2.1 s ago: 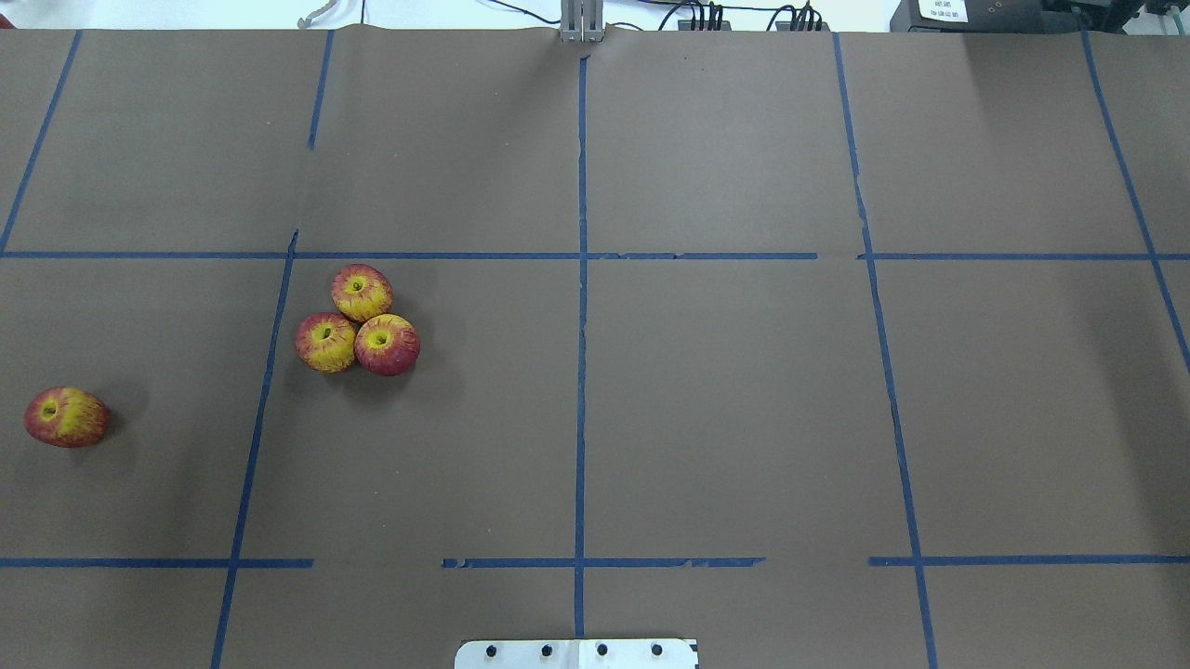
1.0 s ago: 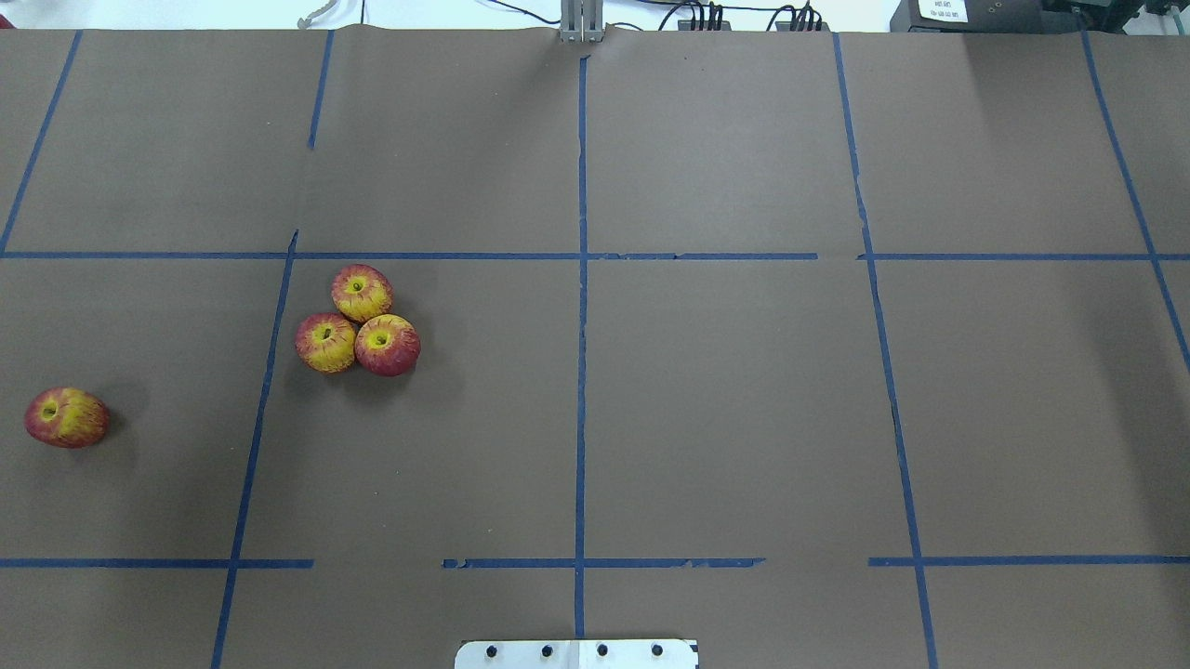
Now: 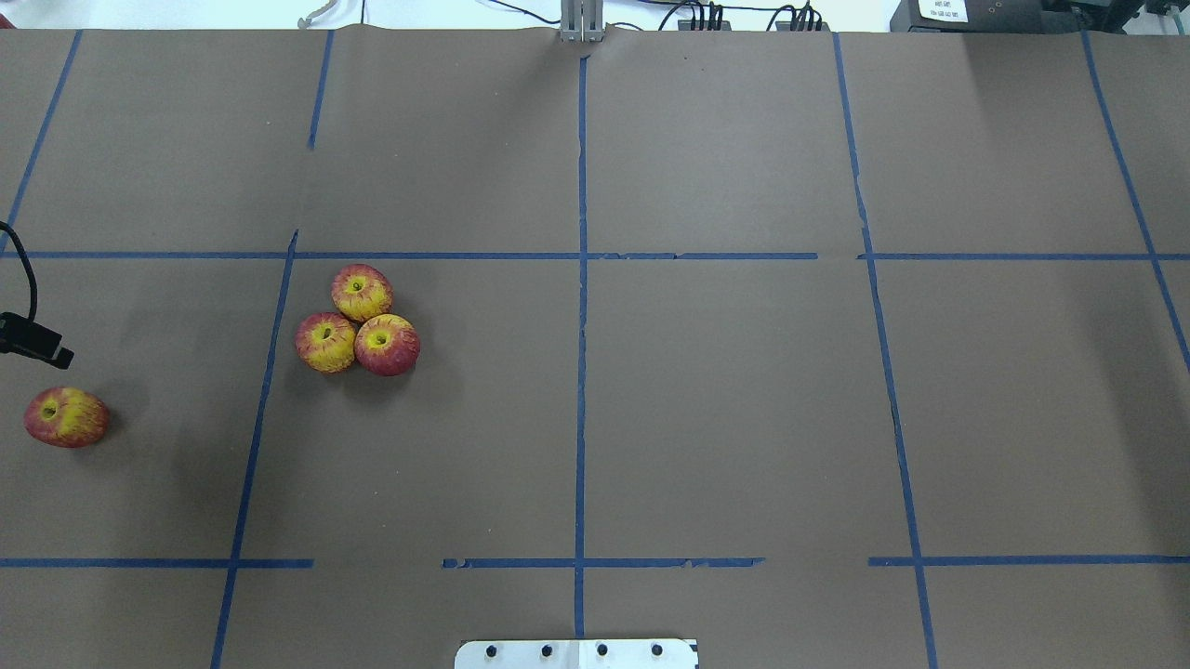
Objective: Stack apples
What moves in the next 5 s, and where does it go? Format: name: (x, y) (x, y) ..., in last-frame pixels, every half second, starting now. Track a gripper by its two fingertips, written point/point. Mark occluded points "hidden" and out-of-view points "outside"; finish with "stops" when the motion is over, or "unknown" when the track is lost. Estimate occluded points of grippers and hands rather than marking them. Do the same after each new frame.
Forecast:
red-yellow apple: (67, 416) (67, 416) (67, 416) (69, 417) (89, 411) (152, 371) (240, 330) (303, 321) (329, 318) (338, 327) (342, 324)
robot's left gripper: (1, 350)/(65, 360) (25, 372)/(91, 379) (35, 394)/(102, 399) (45, 413)/(111, 420) (61, 420)/(111, 425) (126, 379)/(179, 374) (249, 323)/(305, 309) (301, 327)/(357, 314) (309, 329)/(364, 316) (318, 337)/(373, 326) (323, 335)/(378, 324)

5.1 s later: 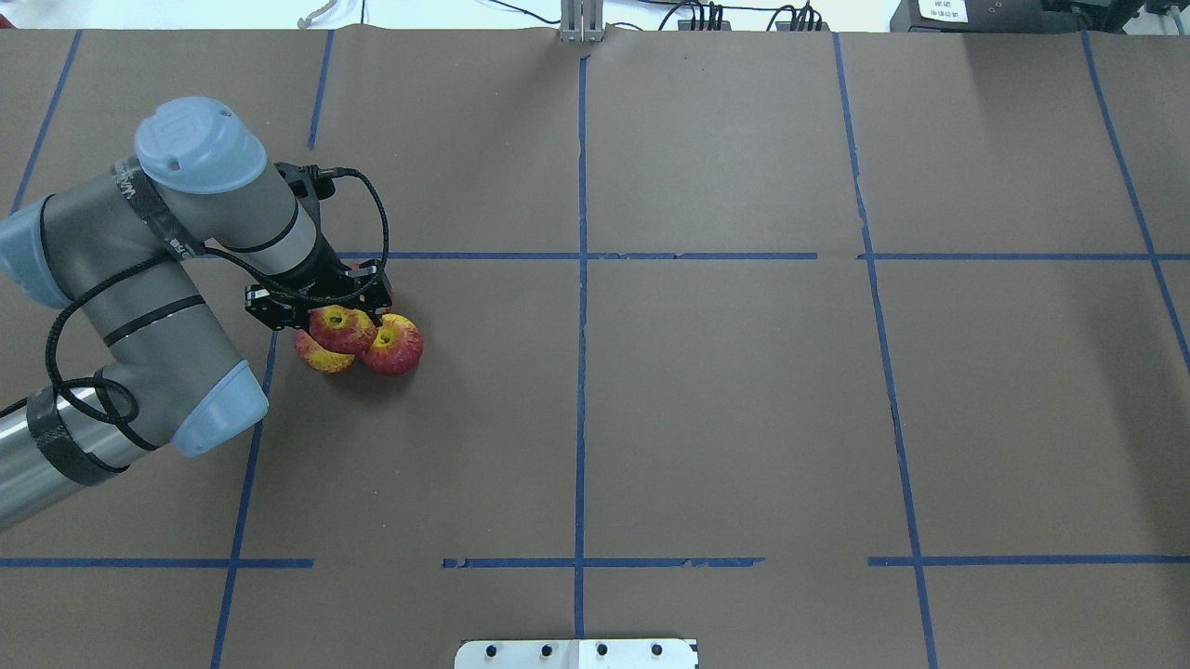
robot's left gripper: (322, 334)/(377, 323) (320, 330)/(375, 319) (308, 319)/(376, 307) (285, 290)/(360, 275) (144, 219)/(228, 206) outside outside outside outside outside outside

